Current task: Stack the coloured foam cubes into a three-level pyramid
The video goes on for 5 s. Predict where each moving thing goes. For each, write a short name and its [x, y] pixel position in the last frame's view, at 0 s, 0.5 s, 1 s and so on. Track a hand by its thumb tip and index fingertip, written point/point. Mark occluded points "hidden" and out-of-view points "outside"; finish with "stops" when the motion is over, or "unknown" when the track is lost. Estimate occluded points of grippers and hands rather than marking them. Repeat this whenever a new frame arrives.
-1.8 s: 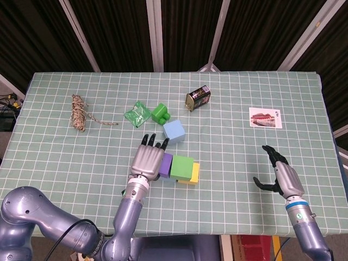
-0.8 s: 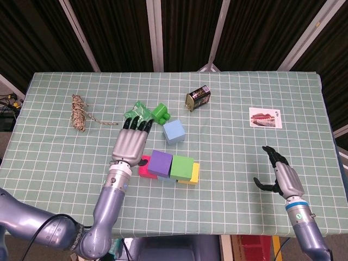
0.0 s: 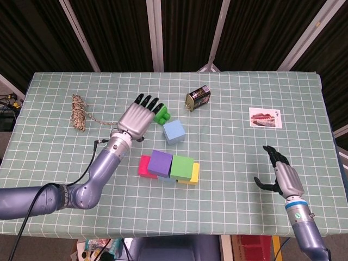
light blue foam cube: [174, 132] [174, 132] [174, 132] [174, 132] [173, 133] [171, 134] [163, 130] [136, 131] [108, 143] [98, 156] [100, 161]
left robot hand: [144, 138]/[163, 104] [151, 129]/[174, 111] [159, 131]/[179, 118] [165, 134]/[185, 120] [168, 136]/[188, 121] [165, 135]/[188, 118] [155, 132]/[179, 110] [127, 136]/[149, 108] [99, 150]/[117, 118] [90, 163]/[105, 130] [92, 169]/[104, 135]

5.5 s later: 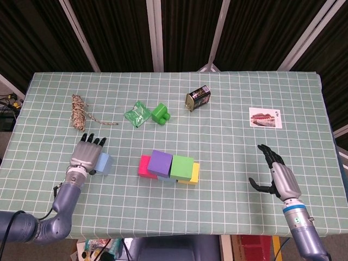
light blue foam cube: [102, 164] [102, 164] [102, 164] [102, 164] [103, 161] [109, 149] [130, 138] [157, 143] [171, 152] [176, 157] [176, 159]
left robot hand: [95, 171]/[105, 138] [98, 171]/[115, 140] [95, 171]/[117, 142] [93, 171]/[116, 144] [95, 169]/[116, 142] [102, 158]/[123, 129] [123, 147]/[145, 115] [152, 151]/[175, 119] [166, 159]/[191, 128] [171, 164]/[196, 133] [171, 167]/[197, 135]

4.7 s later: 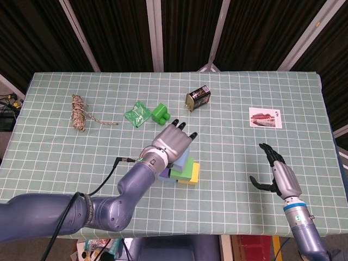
left robot hand: [172, 165]/[197, 134] [171, 168]/[196, 136] [168, 168]/[192, 137] stops

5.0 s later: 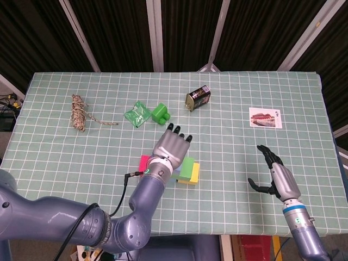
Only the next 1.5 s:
left robot hand: [167, 170]/[191, 135] [169, 164]/[191, 127] [146, 144]/[166, 101] [97, 148]/[110, 105]

